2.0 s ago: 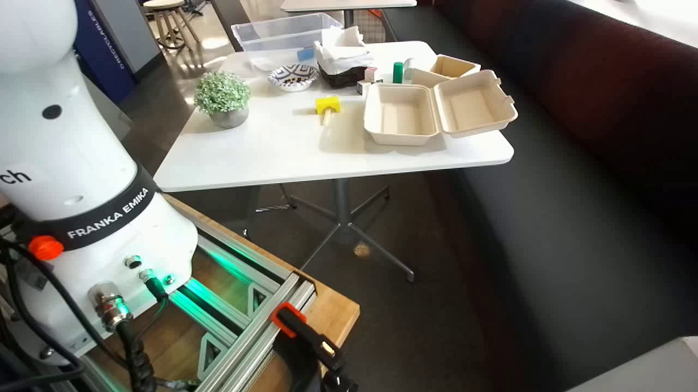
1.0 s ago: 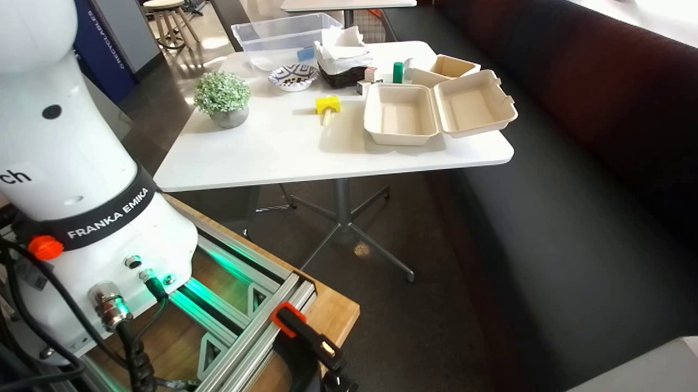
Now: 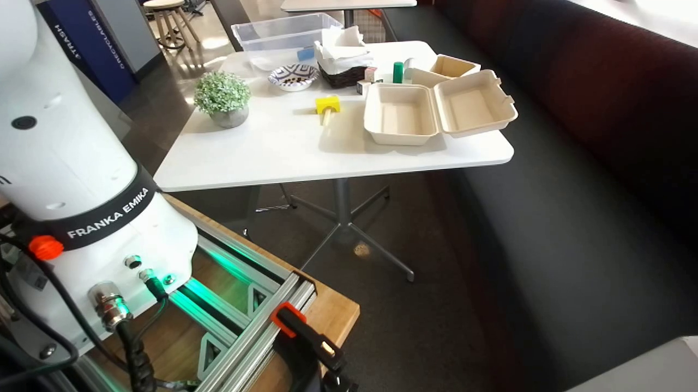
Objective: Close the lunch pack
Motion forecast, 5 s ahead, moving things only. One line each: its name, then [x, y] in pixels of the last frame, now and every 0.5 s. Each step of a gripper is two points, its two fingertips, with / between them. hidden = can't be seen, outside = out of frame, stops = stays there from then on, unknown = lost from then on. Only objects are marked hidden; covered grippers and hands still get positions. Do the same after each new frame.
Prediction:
beige clamshell lunch box: [438, 109] [438, 109] [438, 109] [438, 109] [438, 109] [438, 109] [438, 109] [431, 109] [419, 107] [414, 103] [417, 111]
gripper: outside outside [453, 19]/[445, 2] [475, 33]/[467, 18] [518, 40]/[511, 21] [541, 69]/[537, 59] [530, 95]/[530, 94] [504, 98]/[504, 98] [491, 96]/[491, 96] [482, 77]/[482, 77] [469, 62]/[469, 62]

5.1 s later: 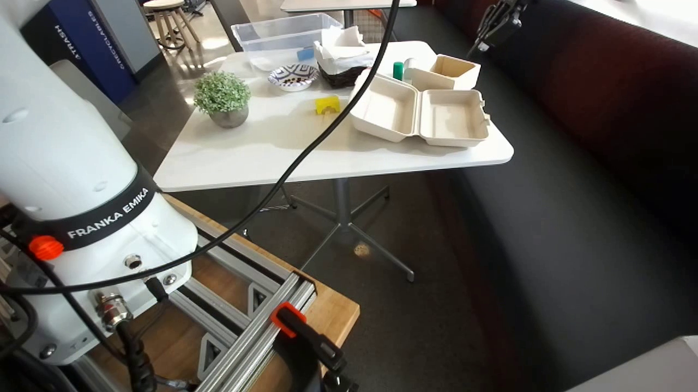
beige clamshell lunch box: [418, 112] [418, 112] [418, 112] [418, 112] [415, 112] [412, 112] [406, 112] [398, 109] [390, 104] [382, 99] [377, 97]
gripper: [473, 62]/[473, 62] [504, 77]/[503, 75] [511, 101]/[512, 91] [501, 125]/[504, 111] [491, 131]/[489, 116] [485, 136]/[481, 120] [484, 138]/[480, 121] [465, 125]/[462, 109] [458, 100]/[456, 83] [447, 81]/[443, 65] [436, 70]/[431, 53]

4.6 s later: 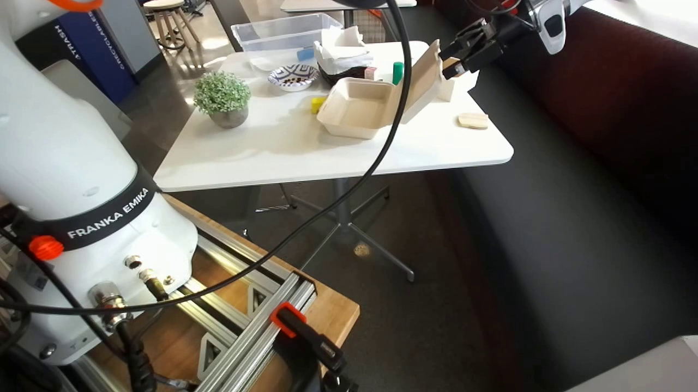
beige clamshell lunch box: [381, 98] [376, 97] [370, 96] [367, 95] [364, 95] [350, 94] [341, 93] [334, 91] [330, 90] [326, 92] [324, 95]
gripper: [445, 78]/[441, 62] [434, 68]/[428, 51] [423, 58]/[416, 42] [408, 56]/[399, 41] [407, 57]/[398, 42] [397, 64]/[388, 48] [376, 64]/[366, 44] [363, 56]/[351, 36] [345, 52]/[331, 34] [319, 52]/[303, 37] [297, 50]/[281, 39]

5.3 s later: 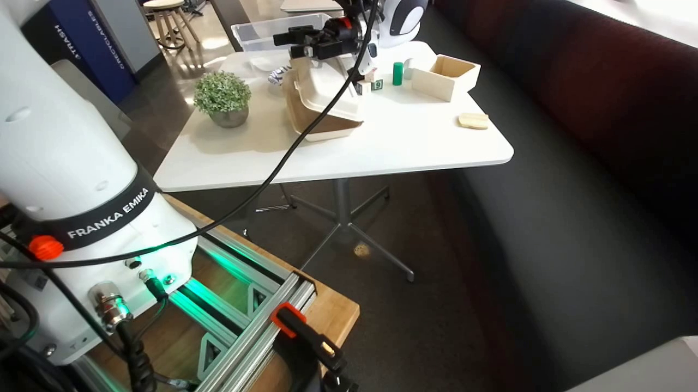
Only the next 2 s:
gripper: [293, 55]/[276, 44] [302, 72]/[288, 61] [308, 79]/[300, 69] [313, 67]/[306, 57] [337, 27]/[328, 21]

